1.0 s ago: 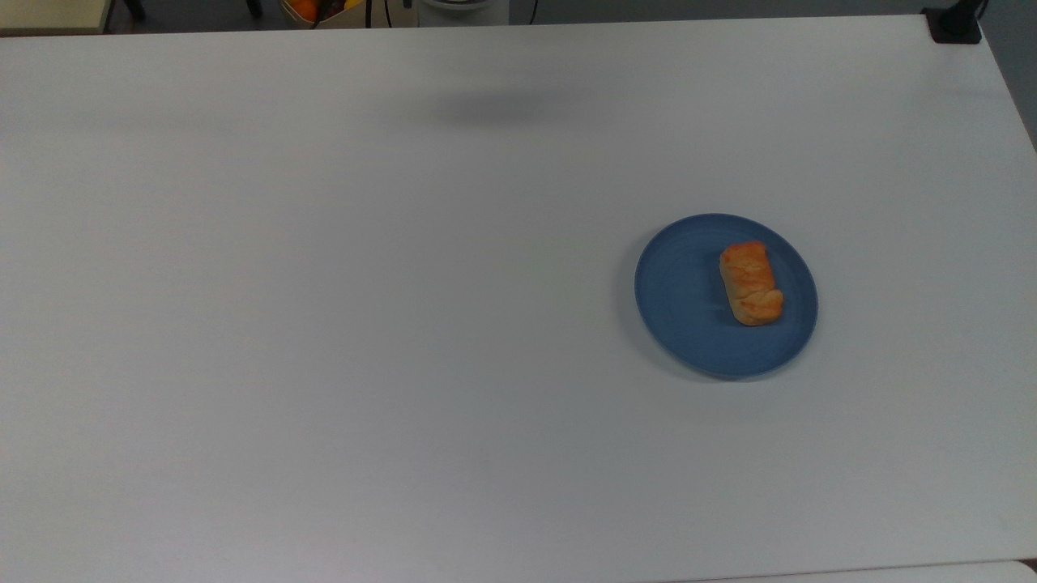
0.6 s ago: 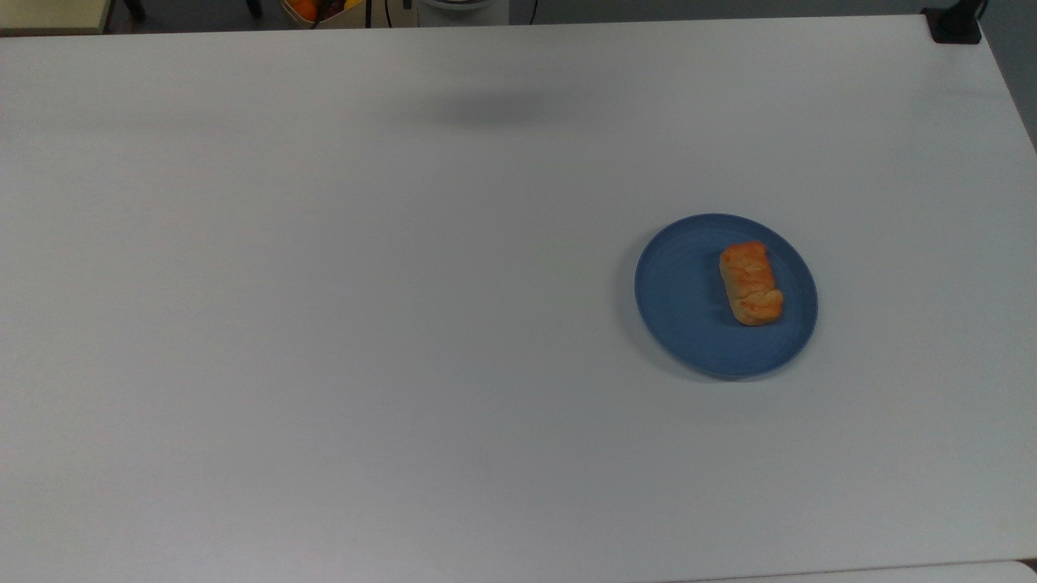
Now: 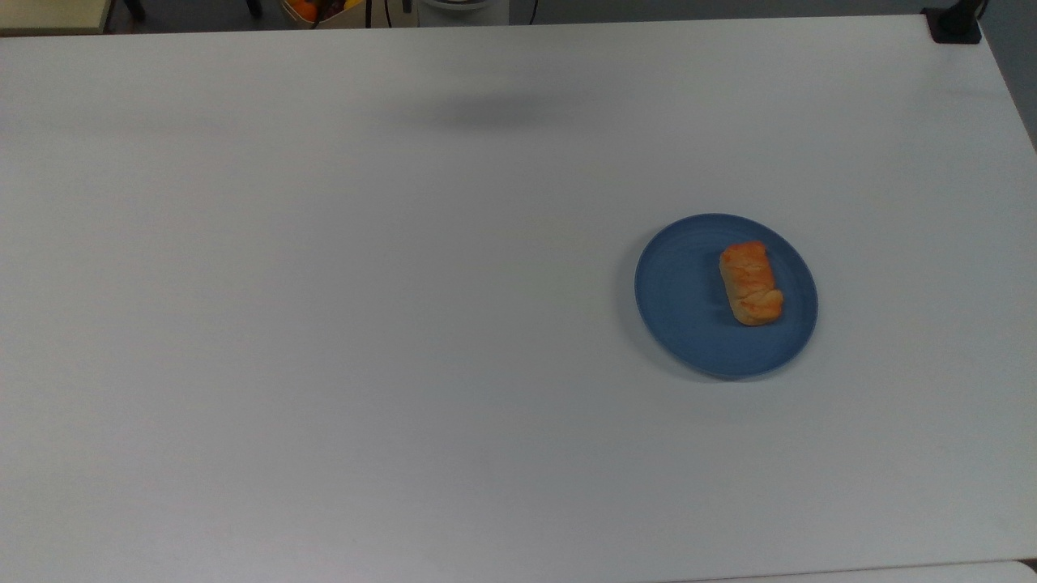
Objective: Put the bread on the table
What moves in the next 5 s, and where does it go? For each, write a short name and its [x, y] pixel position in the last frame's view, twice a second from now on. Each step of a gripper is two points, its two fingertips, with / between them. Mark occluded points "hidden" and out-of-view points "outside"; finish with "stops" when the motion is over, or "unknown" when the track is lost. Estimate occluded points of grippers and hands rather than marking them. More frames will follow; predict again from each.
gripper: outside/[403, 9] [379, 23]/[470, 23] [527, 52]/[612, 36] [622, 89]/[707, 76] [669, 157]/[751, 148] [690, 215]/[765, 216] [707, 247]/[778, 247] [710, 265]/[778, 263] [708, 270]/[771, 268] [731, 274]/[755, 273] [750, 272]/[758, 272]

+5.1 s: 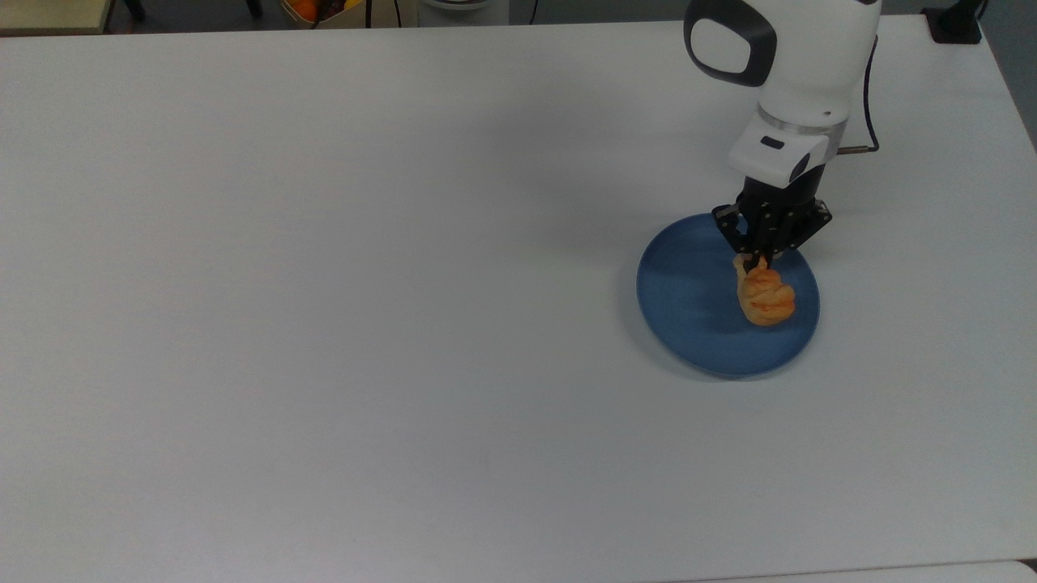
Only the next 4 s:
golden-brown bread: [763, 283] [710, 281] [572, 288] [455, 290] [414, 301] [395, 303] stops
gripper: [752, 271]/[760, 271] [713, 265]/[722, 265] [557, 275]/[566, 276] [442, 274]/[450, 275] [413, 290]/[423, 291] [383, 284]/[441, 293] [377, 281]/[447, 292] [364, 269]/[437, 282] [363, 162]/[446, 175]

